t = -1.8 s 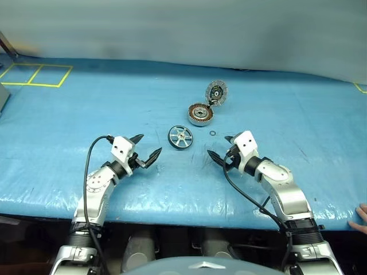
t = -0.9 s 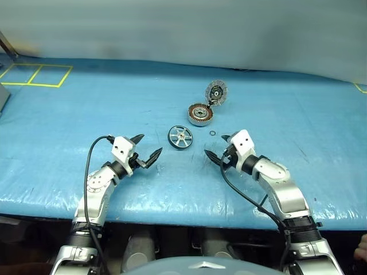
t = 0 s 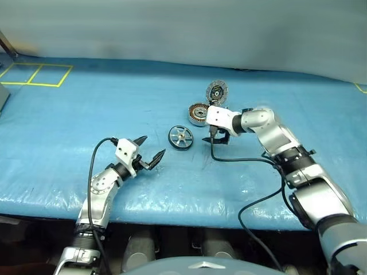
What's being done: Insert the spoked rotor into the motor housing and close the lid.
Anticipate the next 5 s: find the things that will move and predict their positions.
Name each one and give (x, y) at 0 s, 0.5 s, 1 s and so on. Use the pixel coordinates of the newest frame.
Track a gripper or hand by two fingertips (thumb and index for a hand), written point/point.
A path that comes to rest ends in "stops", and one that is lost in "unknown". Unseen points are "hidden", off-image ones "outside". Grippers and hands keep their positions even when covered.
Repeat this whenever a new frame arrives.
motor housing with copper coils: (201, 114) (200, 114) (198, 114) (197, 115) (197, 116) (197, 116) (202, 128) (196, 155) (188, 165) (184, 163) (181, 163)
round metal motor lid: (217, 93) (216, 93) (213, 92) (213, 93) (210, 93) (211, 95) (219, 107) (211, 128) (197, 135) (190, 132) (186, 132)
small dark washer: hidden hidden hidden hidden (209, 133) (209, 133) hidden (218, 136) stops
left gripper: (147, 136)/(166, 149) (145, 142)/(163, 155) (144, 143)/(162, 155) (142, 144)/(161, 157) (143, 145)/(163, 158) (145, 144)/(164, 157) (146, 144)/(164, 157) (148, 145)/(165, 159) (147, 147)/(164, 161) stops
right gripper: (202, 139)/(206, 119) (197, 133)/(201, 114) (194, 131)/(198, 113) (196, 129)/(198, 114) (197, 124)/(198, 116) (198, 124)/(198, 117) (204, 135)/(204, 128) (200, 162)/(200, 156) (194, 172)/(194, 167) (190, 169)/(191, 164) (188, 168)/(189, 161)
hand on the left: outside outside outside (2, 68)/(15, 71) (1, 62)/(6, 67) outside outside outside outside outside outside

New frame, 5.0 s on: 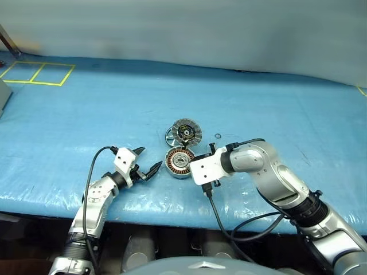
small dark washer: (218, 136) (218, 136) (217, 136) (215, 136) (215, 141) (202, 152) (184, 160) (177, 161) stops
left gripper: (145, 147)/(162, 161) (145, 147)/(161, 161) (144, 146)/(161, 160) (144, 146)/(161, 160) (144, 147)/(161, 161) (147, 150)/(163, 166) (151, 152)/(165, 169) stops
right gripper: (188, 168)/(189, 161) (210, 159)/(210, 153) (216, 147)/(217, 142) (209, 139)/(214, 136) (210, 142)/(215, 140) (200, 154)/(202, 150) (181, 163)/(183, 157) (174, 164)/(177, 158) (175, 164)/(178, 158) stops
hand on the right: outside (341, 265)/(337, 258) (340, 266)/(336, 261) (339, 264)/(334, 259) (337, 267)/(333, 262) (338, 270)/(335, 265) (340, 272)/(336, 267) (335, 267)/(331, 262) (314, 235)/(310, 225) (294, 202)/(290, 188) (294, 202)/(290, 188)
hand on the left: outside outside (9, 188)/(19, 167) (6, 169)/(22, 172) outside outside outside outside outside outside outside

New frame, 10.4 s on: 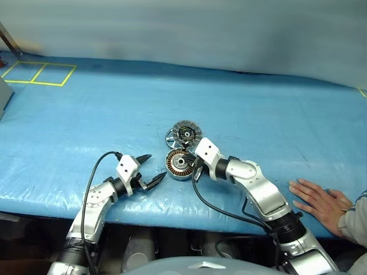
left gripper: (152, 155)/(167, 172) (152, 155)/(167, 172) (151, 155)/(167, 172) (151, 155)/(167, 172) (152, 155)/(167, 172) (152, 156)/(167, 172) (152, 156)/(167, 172) (151, 156)/(166, 172) (151, 155)/(166, 172) (147, 142)/(162, 160) (150, 124)/(161, 142)
right gripper: (183, 159)/(182, 156) (180, 162)/(179, 158) (179, 162)/(179, 159) (181, 160)/(181, 158) (179, 162)/(180, 159) (175, 164)/(176, 160) (176, 164)/(176, 160) (178, 162)/(178, 159) (179, 158)/(178, 155) (178, 157)/(177, 154) (182, 159)/(182, 156)
hand on the right: (293, 202)/(289, 187) (293, 202)/(289, 187) (293, 202)/(289, 188) (293, 202)/(289, 188) (293, 202)/(289, 188) (294, 202)/(290, 188) (294, 202)/(290, 188) (294, 202)/(290, 188) (294, 202)/(290, 188) (295, 204)/(291, 189) (278, 178)/(271, 164)

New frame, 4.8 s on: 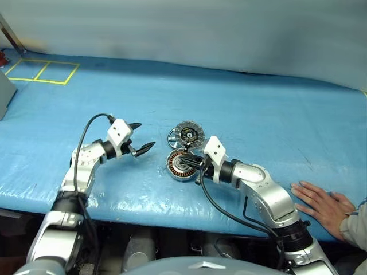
spoked rotor: (180, 139) (179, 139) (190, 142) (209, 149) (225, 155) (225, 156) (225, 156) (226, 157) (220, 150) (209, 159) (187, 160)
left gripper: (142, 124)/(155, 142) (163, 123)/(169, 141) (168, 126)/(172, 143) (167, 127)/(170, 144) (166, 129)/(169, 147) (160, 146)/(163, 166) (161, 148)/(165, 169) (159, 149)/(165, 169) (161, 150)/(167, 170) (160, 152)/(167, 172) (162, 152)/(169, 172)
right gripper: (179, 159)/(179, 156) (185, 158)/(186, 155) (187, 157)/(188, 154) (188, 156)/(189, 153) (189, 155)/(192, 152) (213, 154)/(214, 151) (231, 157)/(237, 148) (232, 161)/(235, 155) (224, 157)/(227, 154) (214, 164)/(216, 161) (193, 166)/(195, 162)
hand on the right: (295, 205)/(291, 190) (251, 138)/(240, 125) (219, 141)/(207, 130) (232, 151)/(222, 141) (245, 163)/(236, 155) (335, 182)/(327, 179) outside outside outside outside outside

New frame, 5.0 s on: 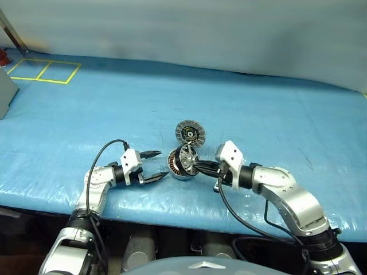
round metal motor lid: (190, 134) (190, 134) (190, 134) (189, 134) (188, 134) (187, 134) (188, 135) (180, 162) stops
left gripper: (162, 152)/(169, 172) (162, 154)/(168, 174) (162, 155)/(168, 175) (161, 155)/(168, 175) (160, 156)/(166, 175) (157, 156)/(164, 176) (155, 158)/(163, 177) (151, 160)/(160, 179) stops
right gripper: (193, 166)/(195, 162) (192, 165)/(195, 161) (191, 166)/(195, 158) (184, 165)/(188, 157) (182, 164)/(185, 161) (207, 152)/(207, 149) (192, 127)/(191, 123) (178, 162)/(178, 159) (179, 159)/(180, 156) (168, 166)/(182, 145) (170, 167)/(181, 149)

